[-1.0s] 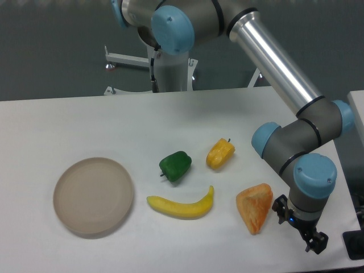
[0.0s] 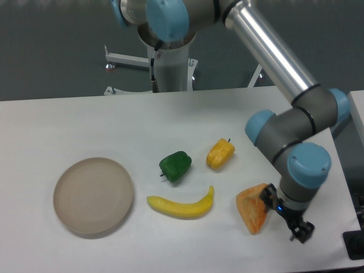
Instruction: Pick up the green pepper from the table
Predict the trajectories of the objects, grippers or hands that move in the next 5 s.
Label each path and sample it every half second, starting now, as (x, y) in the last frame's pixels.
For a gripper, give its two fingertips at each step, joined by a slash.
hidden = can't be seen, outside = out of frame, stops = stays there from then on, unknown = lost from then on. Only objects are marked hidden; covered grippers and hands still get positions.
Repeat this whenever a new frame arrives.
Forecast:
green bell pepper: (175, 166) (175, 166) (175, 166) (175, 166) (175, 166) (175, 166) (175, 166) (175, 167) (192, 169) (224, 171) (245, 173)
gripper: (295, 239)/(270, 213) (239, 203)/(221, 176) (204, 178)/(188, 152) (195, 176)/(174, 154) (194, 175)/(174, 154) (192, 172)/(171, 151) (188, 171)/(168, 150) (186, 173)/(167, 155) (184, 171)/(174, 162) (216, 178)/(206, 169) (266, 174)/(255, 164)

